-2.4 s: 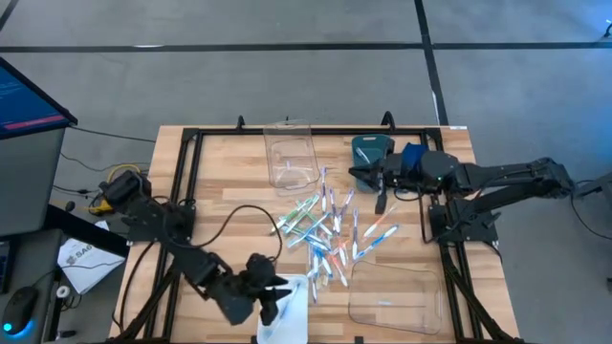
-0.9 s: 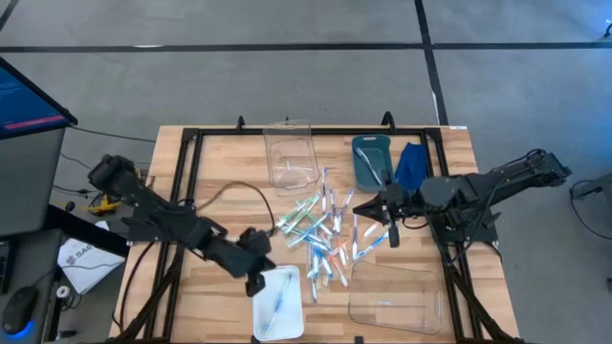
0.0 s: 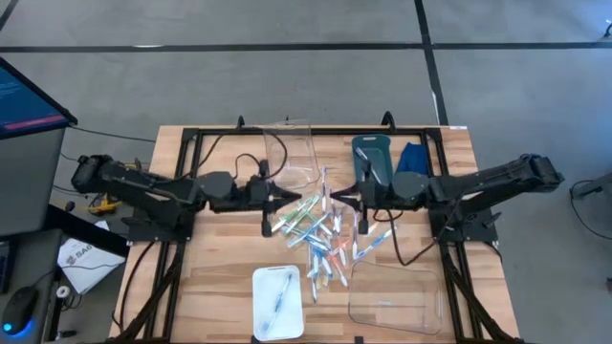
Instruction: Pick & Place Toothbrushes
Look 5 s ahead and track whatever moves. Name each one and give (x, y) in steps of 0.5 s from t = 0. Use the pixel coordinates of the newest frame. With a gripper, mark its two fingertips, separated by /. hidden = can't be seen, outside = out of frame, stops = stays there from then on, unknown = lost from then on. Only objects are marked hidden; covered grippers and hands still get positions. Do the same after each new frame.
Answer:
robot's left gripper: (302, 198)/(302, 198) (301, 198)/(301, 198) (304, 195)/(304, 195) (303, 194)/(303, 194) (301, 214)/(301, 214) (300, 214)/(300, 214) (290, 212)/(290, 212) (294, 211)/(294, 212) (287, 212)/(287, 212) (285, 212)/(288, 216) (284, 217)/(287, 222)
robot's right gripper: (330, 196)/(330, 195) (338, 200)/(338, 199) (336, 180)/(336, 179) (337, 164)/(337, 164) (337, 163)/(337, 162) (337, 162)/(337, 162) (336, 172)/(336, 172) (337, 177)/(338, 177) stops

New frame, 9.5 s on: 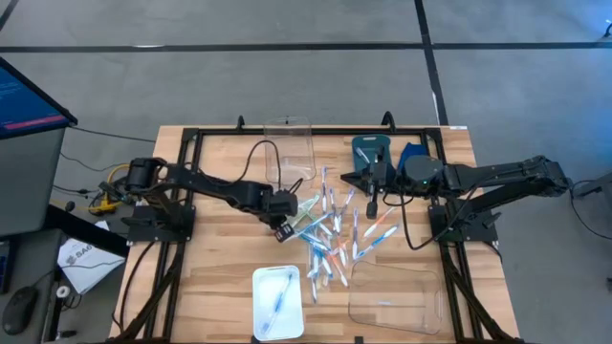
green toothbrush: (291, 213) (290, 201) (294, 182) (283, 135) (291, 154) (291, 154) (289, 154) (287, 155) (284, 157) stops
robot's left gripper: (280, 219)/(281, 220) (283, 206)/(284, 206) (295, 180)/(295, 180) (278, 148)/(279, 148) (288, 161)/(288, 161) (285, 161)/(286, 161) (282, 162)/(282, 162) (280, 163)/(280, 164) (275, 165)/(277, 165) (277, 166)/(279, 166) (279, 171)/(280, 171)

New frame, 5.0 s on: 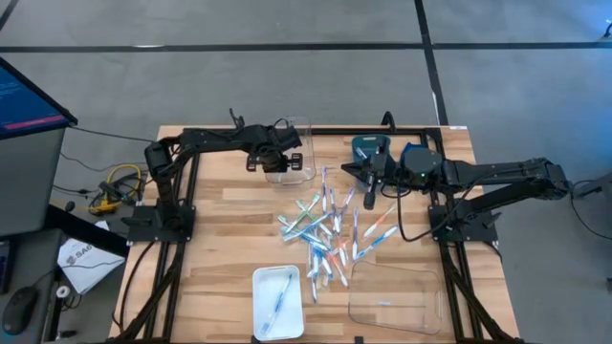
robot's left gripper: (279, 171)/(280, 171) (277, 173)/(280, 174) (276, 174)/(285, 175) (280, 164)/(288, 165) (291, 154)/(298, 159) (310, 174)/(314, 182) (328, 204)/(328, 214) (330, 242)/(324, 251) (308, 232)/(302, 243) (289, 216)/(285, 228) (275, 184)/(273, 196)
robot's right gripper: (341, 167)/(342, 166) (341, 164)/(341, 163) (341, 165)/(341, 164) (341, 166)/(341, 165) (341, 175)/(341, 175) (343, 189)/(343, 188) (348, 208)/(348, 207) (353, 217)/(353, 216) (353, 215)/(353, 215) (357, 195)/(357, 194) (361, 197)/(362, 197)

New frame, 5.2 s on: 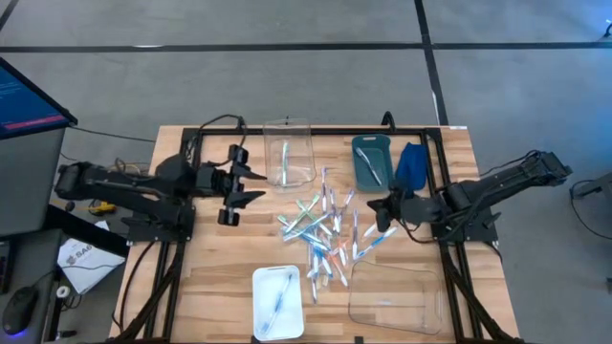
robot's right gripper: (368, 204)/(369, 203) (379, 221)/(379, 220) (381, 229)/(381, 229) (384, 225)/(384, 224) (381, 219)/(381, 219) (383, 226)/(383, 222) (380, 226)/(380, 218) (378, 226)/(378, 217) (373, 226)/(373, 217) stops

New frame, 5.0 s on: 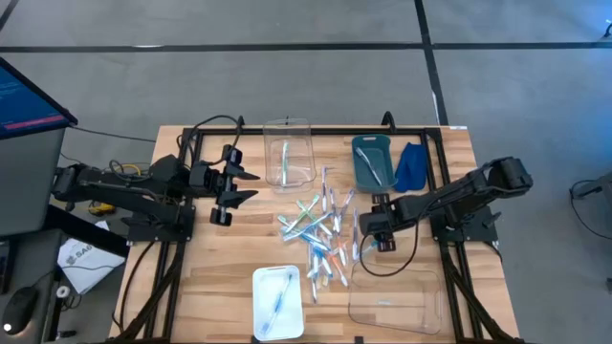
robot's right gripper: (375, 230)/(373, 218) (375, 230)/(374, 219) (375, 228)/(374, 222) (375, 226)/(375, 225) (377, 224)/(377, 224) (377, 220)/(377, 219) (375, 219)/(375, 218) (373, 233)/(373, 231) (380, 264)/(380, 263) (379, 280)/(379, 278) (382, 285)/(381, 284)

